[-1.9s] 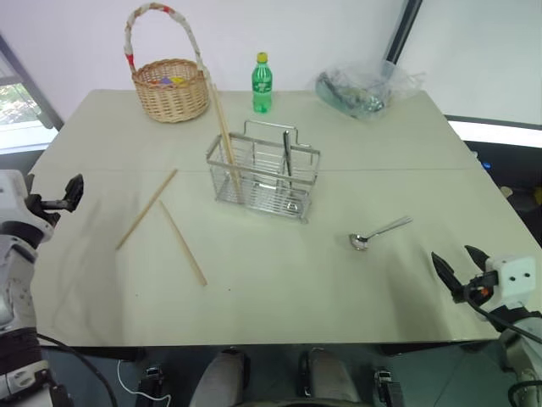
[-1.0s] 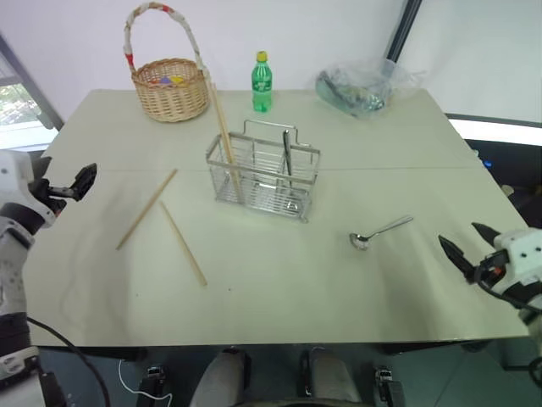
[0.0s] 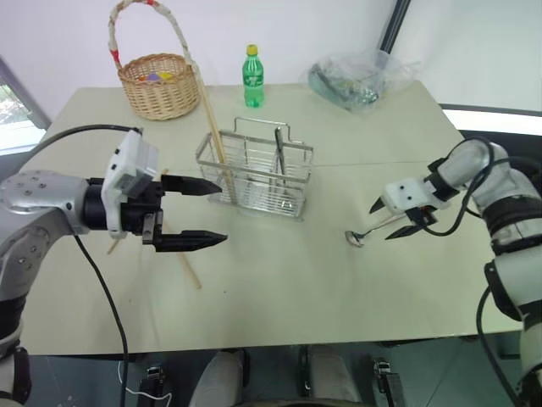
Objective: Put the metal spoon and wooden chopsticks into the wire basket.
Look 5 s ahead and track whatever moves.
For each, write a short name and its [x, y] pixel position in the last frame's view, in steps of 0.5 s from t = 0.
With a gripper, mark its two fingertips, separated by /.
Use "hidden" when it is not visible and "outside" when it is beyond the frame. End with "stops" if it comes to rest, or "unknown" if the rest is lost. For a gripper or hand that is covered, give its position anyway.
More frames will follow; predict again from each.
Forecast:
metal spoon: [377, 231] [373, 230] [373, 229] [372, 229] [370, 228] [360, 217] [295, 107] [275, 156] [275, 175] [276, 176] [282, 176]
left gripper: [223, 190]/[229, 237] [230, 193]/[236, 242] [234, 181]/[240, 231] [236, 171]/[244, 221] [235, 167]/[243, 217] [224, 153]/[234, 202] [211, 141]/[222, 188] [205, 136]/[219, 182] [143, 101]/[173, 126] [137, 143]/[164, 155] [144, 174]/[170, 186]
right gripper: [384, 239]/[369, 213] [368, 238]/[363, 230] [363, 241]/[355, 228] [364, 242]/[355, 227] [359, 237]/[355, 230] [337, 221]/[336, 217] [283, 108]/[287, 101] [271, 134]/[286, 117] [327, 132]/[342, 104] [343, 201]/[356, 172] [349, 224]/[364, 198]

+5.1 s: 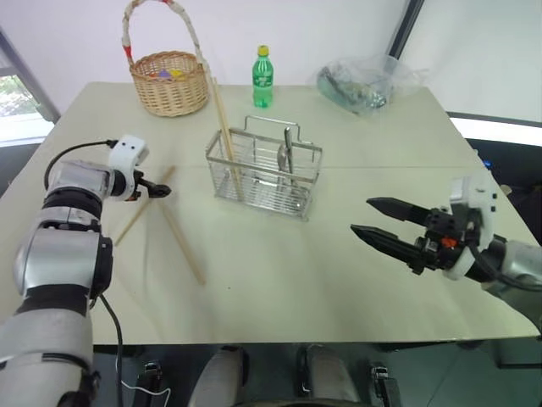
wooden chopstick: [145, 206] [147, 203] [147, 204] [146, 204] [139, 139] [178, 21] [237, 84] [242, 124] [240, 131] [241, 132] [246, 132]
left gripper: [145, 179]/[171, 191] [152, 179]/[177, 189] [153, 181]/[168, 187] [153, 182]/[159, 185] [137, 119]/[143, 120] [160, 6]/[166, 6] [235, 41]/[243, 43] [227, 68]/[251, 73] [171, 72]/[212, 79] [127, 105]/[166, 112] [144, 147]/[170, 151]
right gripper: [350, 226]/[366, 200] [357, 223]/[374, 200] [362, 220]/[381, 198] [368, 217]/[387, 196] [366, 216]/[385, 195] [360, 216]/[380, 197] [367, 213]/[389, 196] [368, 208]/[391, 191] [357, 208]/[378, 190] [345, 215]/[364, 196] [343, 223]/[362, 203]

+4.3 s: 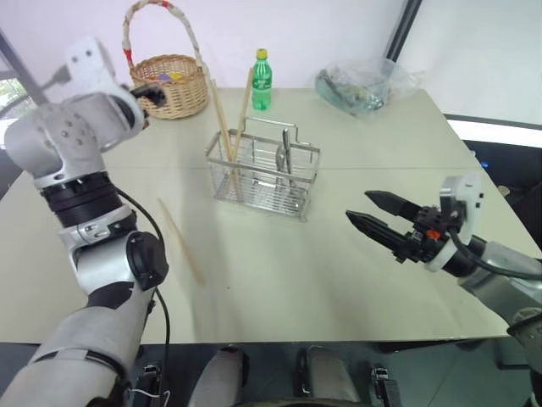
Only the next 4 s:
wooden chopstick: [240, 131] [244, 132] [249, 133] [251, 133] [248, 132] [248, 132] [247, 132] stops
wooden chopstick: [181, 242] [184, 240] [187, 239] [188, 236] [153, 196] [144, 75] [178, 43] [220, 98] [244, 131]
left gripper: [120, 88]/[164, 97] [137, 130]/[168, 135] [154, 172]/[172, 174] [167, 204]/[174, 203] [126, 159]/[132, 158] outside outside outside [211, 33]/[250, 38]
right gripper: [346, 212]/[364, 192] [344, 220]/[363, 200] [342, 228]/[361, 208] [341, 237]/[360, 215] [340, 238]/[357, 213] [355, 211]/[373, 186] [368, 194]/[388, 171] [371, 194]/[393, 172] [374, 192]/[397, 170]

